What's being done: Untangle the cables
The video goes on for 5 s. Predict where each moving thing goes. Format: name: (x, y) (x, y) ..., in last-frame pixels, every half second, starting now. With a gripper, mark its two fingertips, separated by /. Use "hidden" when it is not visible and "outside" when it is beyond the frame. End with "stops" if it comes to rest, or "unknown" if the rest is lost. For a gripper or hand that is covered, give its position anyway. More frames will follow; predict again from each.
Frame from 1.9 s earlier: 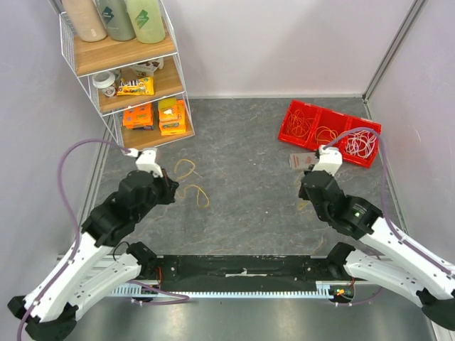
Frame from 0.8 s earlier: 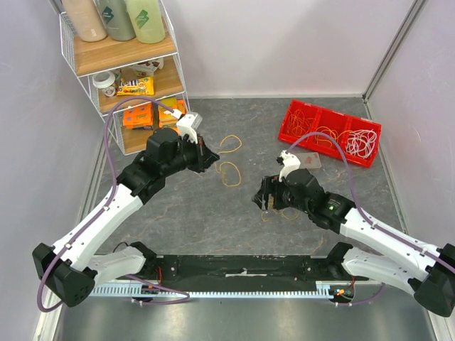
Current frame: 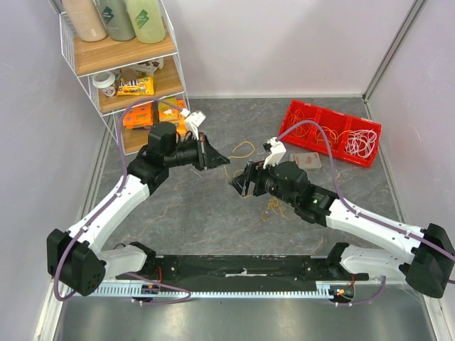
yellow cable: (240, 169) (243, 172) (246, 175) (250, 178) (252, 179) (281, 169) (316, 150) (325, 140) (326, 138) stops
robot's left gripper: (229, 160)/(229, 160) (233, 164)/(233, 164) (234, 166)/(234, 166) (235, 166)/(235, 166) (236, 168)/(236, 168) (226, 166)/(237, 167) (221, 160)/(233, 163) (224, 162)/(235, 165) (225, 162)/(235, 165) (227, 163)/(236, 166) (242, 183)/(250, 184)
robot's right gripper: (230, 181)/(246, 176) (235, 182)/(253, 176) (225, 180)/(238, 174) (231, 174)/(231, 174) (235, 175)/(235, 175) (266, 164)/(266, 164) (318, 130)/(318, 130) (333, 119)/(333, 119) (320, 124)/(325, 125) (292, 151)/(306, 154) (288, 189)/(300, 192)

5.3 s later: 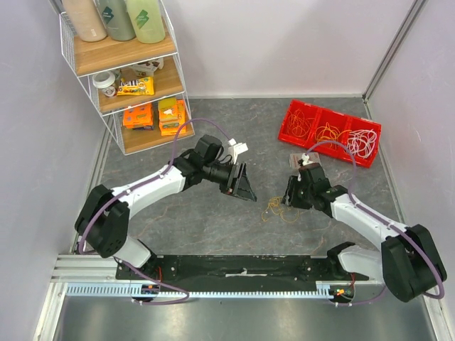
yellow cable: (280, 209) (277, 212) (277, 201) (278, 196) (278, 195) (269, 190) (265, 183) (269, 186) (274, 185) (292, 168) (322, 136)
robot's left gripper: (248, 198)/(256, 199) (248, 198)/(255, 200) (256, 199)/(265, 202) (265, 202)/(272, 207) (271, 219)/(271, 219) (240, 207)/(240, 207) (188, 193)/(188, 193) (174, 190)/(174, 190) (232, 204)/(232, 204) (234, 191)/(249, 201) (210, 173)/(227, 189)
robot's right gripper: (282, 202)/(290, 203) (281, 211)/(281, 211) (282, 195)/(282, 195) (281, 192)/(281, 192) (284, 185)/(284, 185) (308, 178)/(308, 178) (328, 178)/(328, 178) (327, 178)/(327, 178) (311, 178)/(311, 178) (315, 153)/(315, 153) (358, 106)/(358, 106)

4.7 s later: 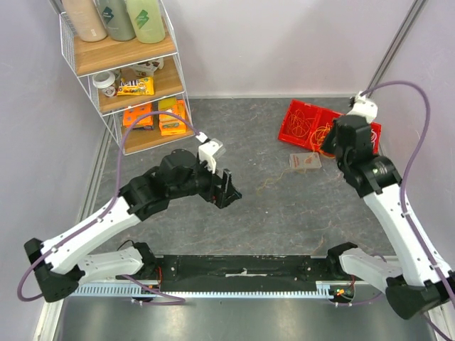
yellow cable: (299, 161) (329, 133) (334, 130) (329, 130) (329, 127) (332, 128) (331, 133) stops
robot's left gripper: (224, 182)/(241, 194) (209, 177)/(225, 193) stops
robot's right gripper: (329, 136)/(329, 136) (371, 93)/(371, 93) (389, 73)/(389, 73) (370, 82)/(370, 82) (374, 67)/(374, 67) (384, 70)/(384, 70) (354, 93)/(354, 93) (336, 124)/(336, 124) (328, 129)/(328, 129) (338, 109)/(352, 117) (355, 121)/(368, 129)

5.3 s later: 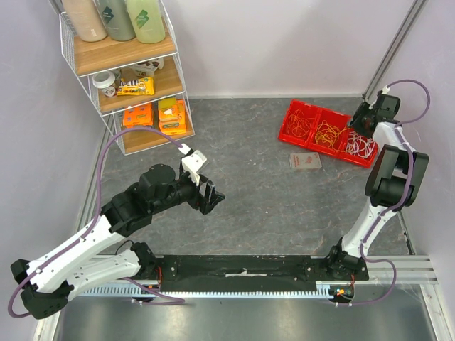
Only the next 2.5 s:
robot's right gripper: (348, 125)/(356, 131) (351, 128)/(351, 128) (331, 118)/(331, 118) (331, 128)/(333, 128) (333, 111)/(350, 117) (287, 158)/(306, 158)

